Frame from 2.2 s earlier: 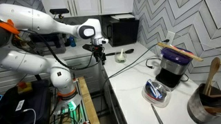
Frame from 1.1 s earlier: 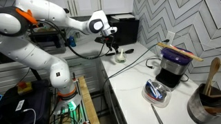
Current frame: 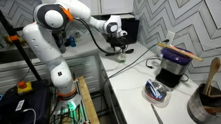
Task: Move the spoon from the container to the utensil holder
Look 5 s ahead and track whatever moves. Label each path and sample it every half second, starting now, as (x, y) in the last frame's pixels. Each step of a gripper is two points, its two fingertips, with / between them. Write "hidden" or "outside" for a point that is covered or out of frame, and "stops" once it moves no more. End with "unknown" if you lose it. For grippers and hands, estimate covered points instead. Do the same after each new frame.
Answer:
cream plastic ladle spoon: (121, 55) (121, 55) (121, 55) (121, 55) (121, 55) (121, 55) (122, 49) (125, 47) (126, 52) (126, 59) (125, 75)
gripper: (123, 52)/(115, 51) (122, 53)/(116, 53) (122, 55)/(118, 54) (123, 55)/(118, 54) (123, 55)/(119, 54) (123, 54)/(121, 54) (123, 47)/(121, 47) (129, 42)/(127, 42) (128, 55)/(126, 55) (129, 57)/(127, 57) (130, 73)/(127, 73)

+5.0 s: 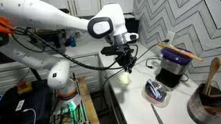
cream plastic ladle spoon: (125, 75) (118, 87) (136, 92) (168, 97) (188, 94) (203, 87) (213, 85) (213, 87) (213, 90) (214, 94) (215, 96)
gripper: (130, 73)/(127, 73) (124, 84)/(120, 83) (141, 88)/(137, 87) (168, 93)/(162, 95) (180, 94)/(174, 96) (210, 85)/(205, 89) outside outside outside outside outside

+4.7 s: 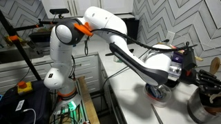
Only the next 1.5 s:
cream plastic ladle spoon: (216, 96) (215, 95) (213, 94) (212, 93)

